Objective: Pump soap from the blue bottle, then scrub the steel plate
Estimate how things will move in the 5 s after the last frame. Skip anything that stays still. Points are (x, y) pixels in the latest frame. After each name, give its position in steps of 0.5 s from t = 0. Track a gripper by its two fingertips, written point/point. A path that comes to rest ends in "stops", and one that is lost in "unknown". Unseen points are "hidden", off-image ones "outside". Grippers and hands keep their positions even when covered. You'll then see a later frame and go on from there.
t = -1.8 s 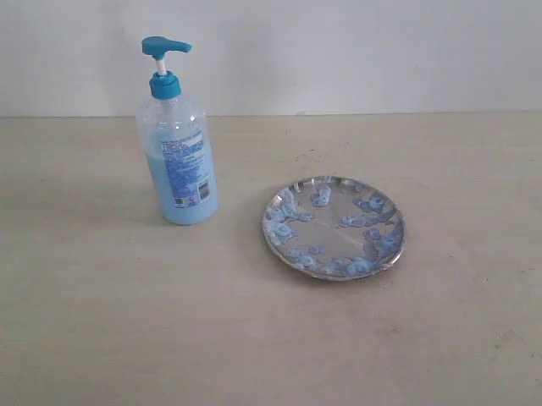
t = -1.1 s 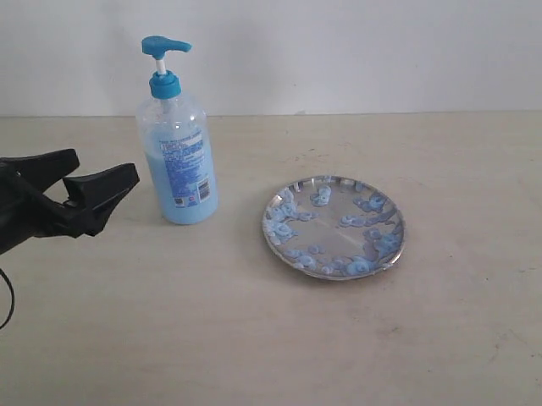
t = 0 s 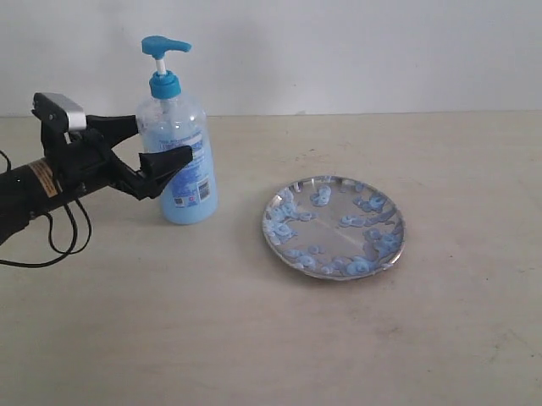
blue soap pump bottle: (177, 145) (173, 140) (170, 137) (168, 133) (176, 131) (220, 140) stops
robot's left gripper: (148, 121)/(191, 151) (159, 125)/(199, 156) (160, 119)/(200, 150) (166, 119)/(198, 144) (175, 116)/(204, 146) (223, 127)/(247, 166) (223, 126)/(247, 166) (223, 126)/(247, 166) (230, 127)/(253, 169) stops
robot's right gripper: outside outside outside outside outside (534, 108)/(540, 107) outside (238, 39)/(239, 39) (230, 35)/(230, 35) (209, 77)/(210, 77) (209, 69)/(209, 69)

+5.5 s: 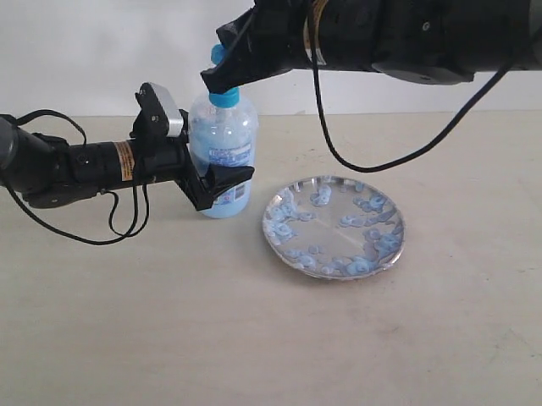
blue soap pump bottle: (224, 143) (222, 143) (218, 140) (223, 142) (233, 146) (236, 147) stops
robot's left gripper: (228, 130)/(252, 171) (228, 130)/(251, 171) (224, 129)/(251, 164) (229, 130)/(255, 162) (241, 132)/(265, 172) (241, 133)/(265, 174) stops
robot's right gripper: (220, 41)/(220, 41) (219, 58)/(220, 58) (220, 25)/(220, 25) outside outside (245, 42)/(245, 42) (234, 18)/(234, 18) (212, 17)/(212, 17) (228, 43)/(228, 43) (222, 53)/(222, 53) (228, 27)/(229, 27)

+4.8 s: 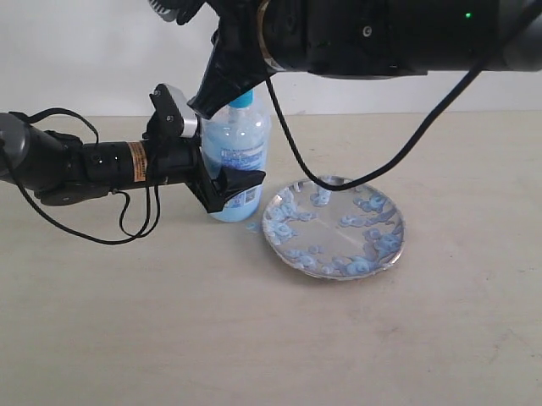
blue soap pump bottle: (237, 146) (237, 146) (236, 146) (233, 144) (227, 143) (215, 151) (207, 148) stops
robot's left gripper: (239, 136)/(262, 176) (240, 136)/(263, 177) (238, 137)/(262, 176) (238, 137)/(262, 177) (231, 125)/(261, 155) (216, 129)/(248, 153) (198, 106)/(241, 136) outside outside outside outside
robot's right gripper: (220, 39)/(220, 39) (231, 31)/(231, 31) (233, 53)/(233, 53) (233, 57)/(233, 57) outside (356, 25)/(356, 25) (397, 63)/(397, 63) (407, 67)/(407, 67) (401, 63)/(401, 63) (314, 80)/(314, 80) (378, 239)/(378, 239)

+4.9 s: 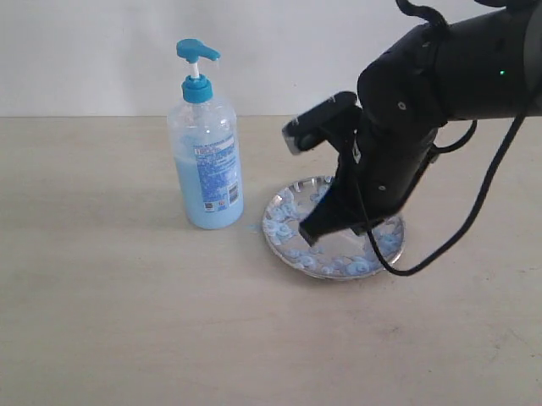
robot's right gripper: (357, 225)/(357, 225) (328, 234)/(328, 234) (314, 203)/(314, 203) (341, 234)/(341, 234) (370, 170)/(370, 170) (356, 190)/(356, 190) (415, 155)/(415, 155) (526, 71)/(526, 71) outside outside outside

